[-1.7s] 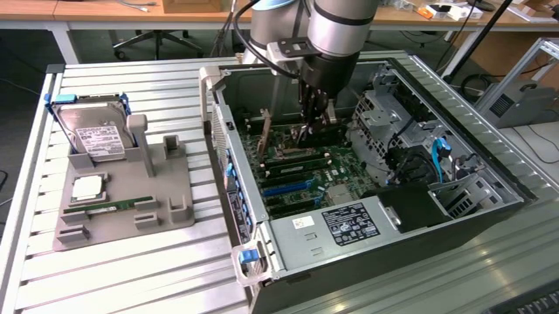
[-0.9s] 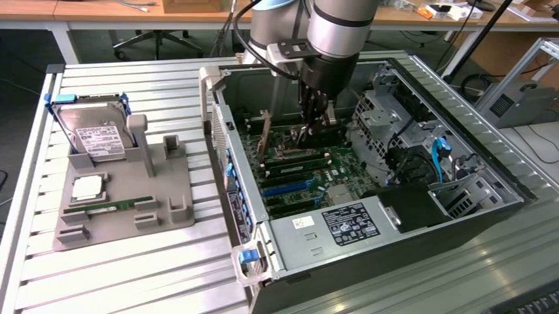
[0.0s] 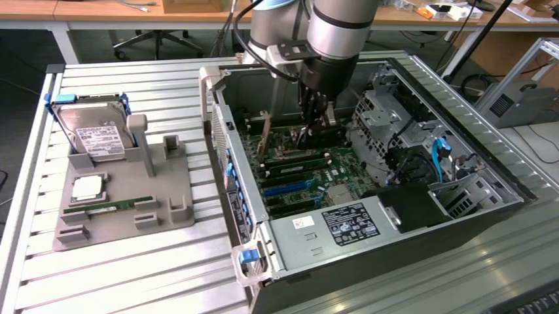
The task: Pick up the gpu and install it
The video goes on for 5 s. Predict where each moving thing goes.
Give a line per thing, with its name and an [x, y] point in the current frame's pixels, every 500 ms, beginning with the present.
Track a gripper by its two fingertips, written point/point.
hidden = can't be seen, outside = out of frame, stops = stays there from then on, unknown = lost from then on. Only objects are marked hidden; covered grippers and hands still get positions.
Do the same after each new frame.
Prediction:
graphics card with metal bracket: [303, 139] [303, 139] [303, 140] [303, 141] [303, 141] [304, 143] [304, 145] [305, 147] [305, 148] [307, 151] [307, 153]
gripper: [305, 130]/[308, 137] [305, 131]/[308, 137] [305, 131]/[308, 138] [305, 131]/[308, 138] [305, 132]/[308, 139] [305, 133]/[307, 140] [305, 135]/[308, 142] [307, 139]/[310, 146] [308, 141]/[311, 149] [310, 144]/[312, 151] [310, 146]/[313, 153]

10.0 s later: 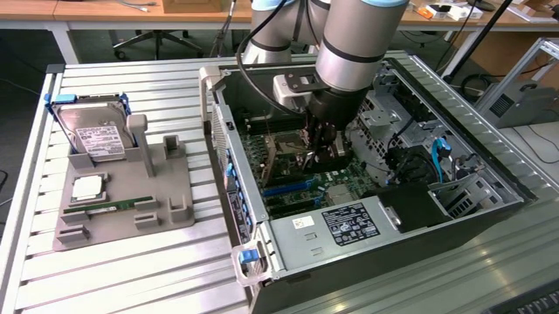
graphics card with metal bracket: [308, 160] [307, 161] [306, 162] [305, 162] [304, 163] [303, 164] [303, 164] [302, 165] [300, 166] [297, 168] [296, 170]
gripper: [311, 154]/[314, 162] [309, 155]/[312, 163] [309, 155]/[312, 163] [308, 156]/[311, 163] [308, 156]/[311, 164] [307, 157]/[310, 164] [306, 158]/[309, 165] [305, 158]/[308, 166] [303, 159]/[306, 167] [299, 160]/[302, 168] [299, 163]/[302, 170]

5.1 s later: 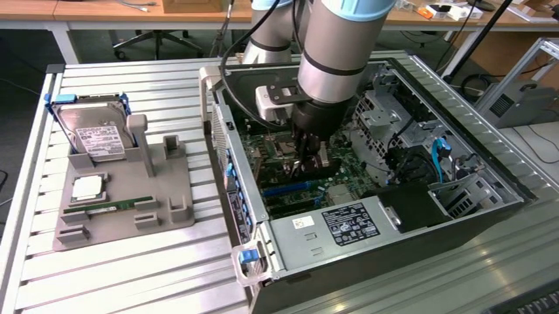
gripper: [299, 164]/[301, 171] [297, 166]/[300, 174] [295, 167]/[298, 175] stops

